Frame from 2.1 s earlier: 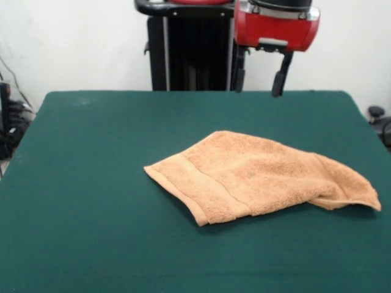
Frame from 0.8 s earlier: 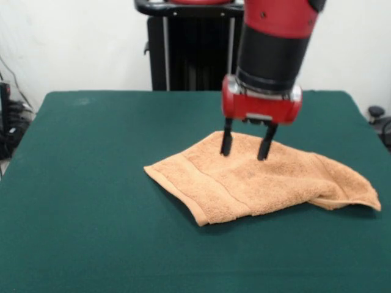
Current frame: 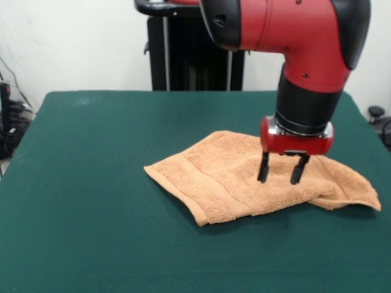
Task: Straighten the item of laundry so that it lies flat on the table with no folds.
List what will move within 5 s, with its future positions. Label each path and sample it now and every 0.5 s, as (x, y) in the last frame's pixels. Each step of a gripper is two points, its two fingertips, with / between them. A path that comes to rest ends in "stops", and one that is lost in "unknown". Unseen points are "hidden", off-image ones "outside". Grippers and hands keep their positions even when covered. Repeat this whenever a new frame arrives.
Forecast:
gripper: (293, 183)/(269, 181) (311, 186)/(287, 184) (336, 196)/(311, 195) (347, 208)/(323, 207) (346, 217)/(321, 216) (344, 223)/(318, 221) (337, 218)/(312, 217) (334, 208)/(308, 207) (336, 211)/(310, 209) (341, 215)/(315, 213) (342, 209)/(317, 207)

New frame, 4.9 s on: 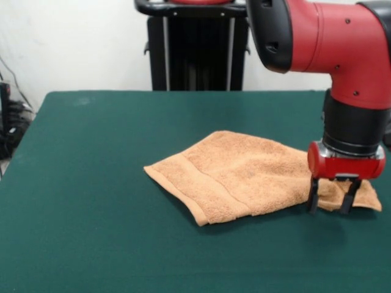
gripper: (343, 213)/(318, 211) (339, 203)/(314, 202) (339, 197)/(314, 195) (345, 198)/(320, 197) (344, 210)/(321, 209) (345, 212)/(322, 210) (345, 212)/(322, 210) (345, 214)/(322, 211) (345, 216)/(321, 213) (345, 216)/(321, 213) (332, 216)/(332, 216)

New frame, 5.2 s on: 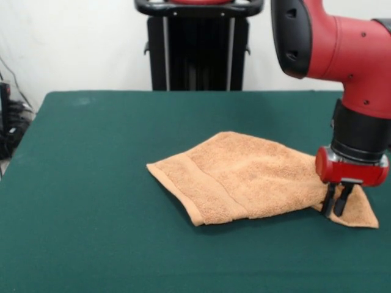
orange towel: (260, 181) (258, 182) (243, 185) (222, 185) (198, 184) (189, 173) (181, 162) (179, 158) (181, 152) (189, 136) (191, 128)
gripper: (332, 216)/(332, 216) (330, 217)/(330, 217) (304, 230)/(304, 230) (233, 245)/(233, 245) (203, 241)/(203, 241) (196, 228)/(196, 228) (185, 210)/(185, 210) (182, 207)/(182, 207) (189, 198)/(189, 198) (223, 164)/(223, 164) (242, 132)/(242, 132)

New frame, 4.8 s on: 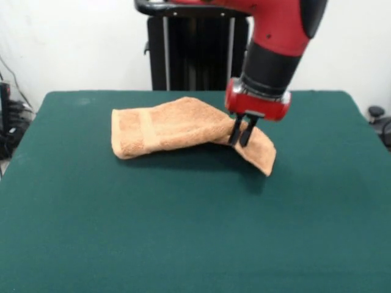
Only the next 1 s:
orange towel: (191, 129) (191, 127) (188, 137)
gripper: (239, 141)/(239, 141) (235, 126)/(235, 126) (207, 175)/(207, 175)

